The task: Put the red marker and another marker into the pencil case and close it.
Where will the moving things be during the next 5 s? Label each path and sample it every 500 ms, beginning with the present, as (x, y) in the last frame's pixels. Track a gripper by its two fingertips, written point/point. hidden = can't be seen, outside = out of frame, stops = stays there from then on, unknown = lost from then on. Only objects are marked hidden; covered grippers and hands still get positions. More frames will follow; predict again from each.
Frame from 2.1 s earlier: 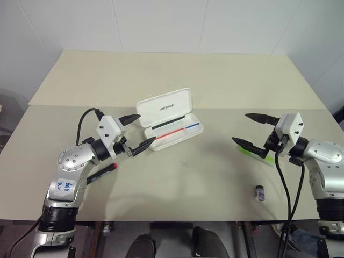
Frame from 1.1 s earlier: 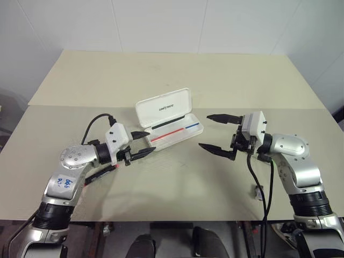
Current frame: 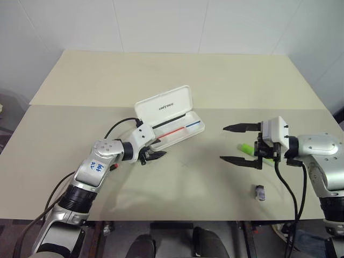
white pencil case: (169, 118) (169, 116) (178, 128) (190, 142) (191, 143) (190, 144) (190, 144) (189, 144) (188, 144) (186, 144) (189, 144)
red and black marker: (98, 175) (100, 174) (100, 174) (100, 174) (100, 174) hidden hidden (98, 177) (96, 178) (95, 179) (109, 175)
left gripper: (161, 141)/(167, 152) (164, 144)/(167, 148) (168, 155)/(170, 159) (172, 167)/(173, 172) (174, 167)/(174, 173) (156, 163)/(159, 177) (130, 157)/(139, 178) (103, 157)/(115, 181) (102, 164)/(110, 181) (101, 172)/(106, 182) (116, 169)/(119, 176)
right gripper: (223, 129)/(219, 157) (228, 125)/(224, 153) (227, 125)/(222, 154) (225, 126)/(221, 155) (225, 126)/(220, 154) (217, 126)/(214, 155) (208, 127)/(206, 155) (201, 128)/(201, 156) (201, 134)/(204, 164) (202, 140)/(207, 172) (211, 139)/(215, 169)

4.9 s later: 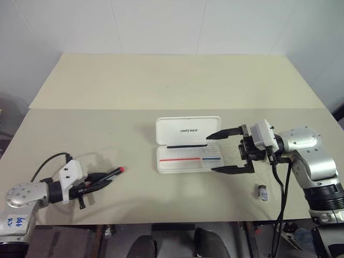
red and black marker: (102, 180) (138, 154) (177, 149) (183, 148) (182, 153) (182, 151) (182, 149) (179, 148) stops
green highlighter: hidden (260, 154) (260, 154) (260, 154) (260, 154) (259, 154) (259, 154) (252, 155) (235, 146) (199, 147) (174, 162)
small wrapped eraser: (263, 192) (263, 192) (263, 192) (263, 192) (263, 192) (263, 192) (262, 191) (260, 189) stops
left gripper: (109, 174)/(112, 181) (143, 149)/(147, 157) (182, 145)/(185, 154) (189, 143)/(192, 153) (189, 139)/(194, 162) (172, 141)/(174, 167) (154, 142)/(154, 171) (152, 141)/(151, 170) (151, 144)/(150, 172) (147, 150)/(147, 177) (140, 155)/(142, 182)
right gripper: (206, 138)/(211, 169) (233, 141)/(232, 167) (237, 140)/(233, 166) (230, 132)/(224, 159) (233, 134)/(225, 160) (248, 138)/(239, 160) (262, 142)/(253, 159) (259, 153)/(253, 162) (242, 144)/(238, 154) (205, 143)/(205, 155) (178, 156)/(179, 167)

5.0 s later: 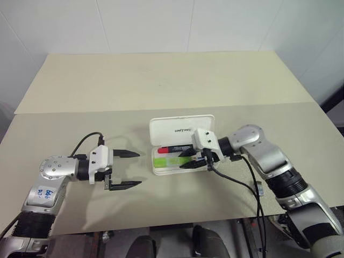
small wrapped eraser: (259, 188) (259, 188) (259, 188) (262, 191) (259, 189) (261, 190) (261, 190) (261, 190) (256, 186) (241, 176) (224, 167)
left gripper: (140, 155)/(142, 182) (140, 155)/(143, 182) (141, 153)/(144, 179) (152, 150)/(154, 178) (174, 154)/(177, 183) (173, 158)/(178, 187) (174, 155)/(178, 183) (173, 149)/(177, 178) (173, 146)/(176, 175) (169, 145)/(173, 174) (162, 144)/(168, 172)
right gripper: (178, 156)/(179, 167) (178, 157)/(180, 168) (167, 151)/(181, 173) (190, 144)/(195, 170) (247, 152)/(240, 175) (272, 181)/(254, 195) (266, 184)/(243, 191) (265, 186)/(244, 188) (253, 179)/(248, 181) (237, 171)/(232, 174) (219, 163)/(217, 168)

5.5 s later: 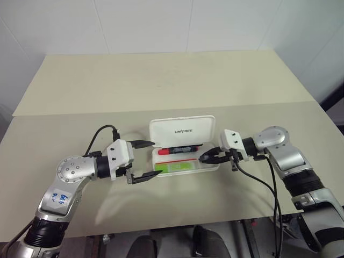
white pencil case: (183, 146) (182, 146) (181, 146) (181, 146) (181, 146) (181, 146) (182, 150) (184, 157) (186, 159) stops
left gripper: (155, 144)/(162, 171) (154, 140)/(161, 167) (153, 136)/(160, 163) (141, 141)/(145, 157) (140, 142)/(141, 144) (144, 126)/(145, 128) (155, 127)/(156, 129) (172, 144)/(173, 146) (178, 155)/(179, 157) (170, 152)/(171, 155) (142, 139)/(147, 146)
right gripper: (201, 156)/(201, 161) (201, 149)/(203, 163) (202, 140)/(205, 165) (230, 135)/(229, 161) (234, 134)/(233, 160) (232, 124)/(230, 149) (230, 120)/(227, 145) (230, 121)/(227, 145) (230, 120)/(225, 145) (226, 123)/(222, 147) (226, 126)/(221, 150)

